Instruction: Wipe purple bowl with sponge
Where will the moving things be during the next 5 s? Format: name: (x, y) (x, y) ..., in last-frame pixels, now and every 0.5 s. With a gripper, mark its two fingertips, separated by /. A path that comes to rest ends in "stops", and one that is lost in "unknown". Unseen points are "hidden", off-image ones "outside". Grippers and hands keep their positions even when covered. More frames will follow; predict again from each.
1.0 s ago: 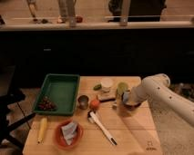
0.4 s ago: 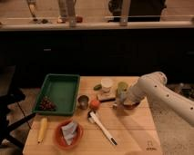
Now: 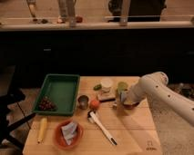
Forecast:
light blue sponge: (124, 97) (127, 96) (129, 97) (129, 97) (129, 98) (130, 98) (131, 99) (130, 98) (129, 97) (130, 98) (130, 99)
robot's right gripper: (125, 100)/(125, 99) (128, 100)/(127, 98) (130, 100)/(130, 98) (130, 100)/(130, 99) (131, 101)/(131, 99) (132, 102)/(132, 100) (132, 102)/(132, 100) (134, 100)/(134, 99) (131, 99)/(131, 98) (128, 102)/(127, 100) (131, 103)/(130, 102)

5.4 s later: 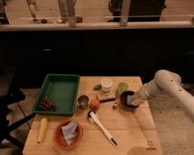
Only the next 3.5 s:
light blue sponge: (130, 100) (129, 99) (126, 102) (128, 103) (128, 102) (127, 102) (127, 101) (129, 102)
robot's right gripper: (132, 102)/(132, 100) (130, 100)/(130, 99) (128, 102)/(127, 101) (130, 105)/(130, 103) (133, 103)/(132, 101) (130, 101)/(129, 99) (129, 104)/(128, 102) (131, 104)/(131, 102)

